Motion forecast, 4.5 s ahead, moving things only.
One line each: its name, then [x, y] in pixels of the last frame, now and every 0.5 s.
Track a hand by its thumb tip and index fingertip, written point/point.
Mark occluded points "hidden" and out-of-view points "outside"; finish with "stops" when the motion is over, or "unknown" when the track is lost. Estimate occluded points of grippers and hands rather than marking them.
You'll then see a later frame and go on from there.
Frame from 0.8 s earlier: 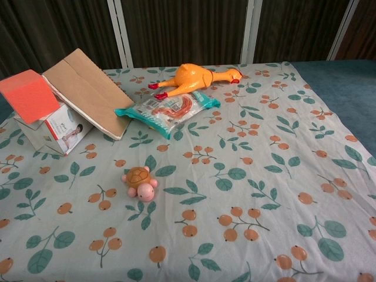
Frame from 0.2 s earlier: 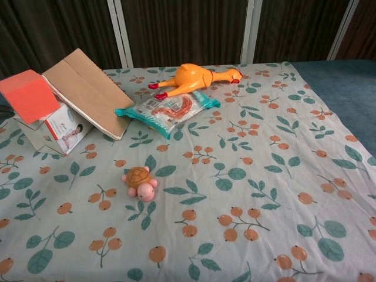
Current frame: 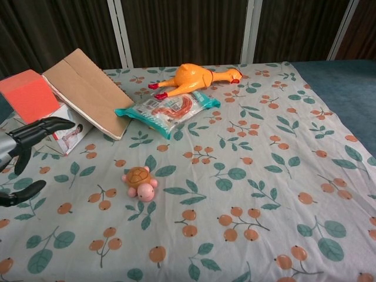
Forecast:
pink toy turtle with brown shell: [140, 183] [140, 183] [137, 190] [138, 181] [136, 183] [136, 184] [137, 184] [140, 187] [143, 188] [144, 189]
five-fingered robot hand: [45, 182]/[75, 125] [109, 196]/[142, 157] [125, 197]/[144, 176] [128, 186]/[142, 170] [127, 189]/[152, 164] [125, 188]/[144, 173] [129, 186]/[141, 173] [130, 189]/[146, 175] [121, 188]/[150, 155] outside

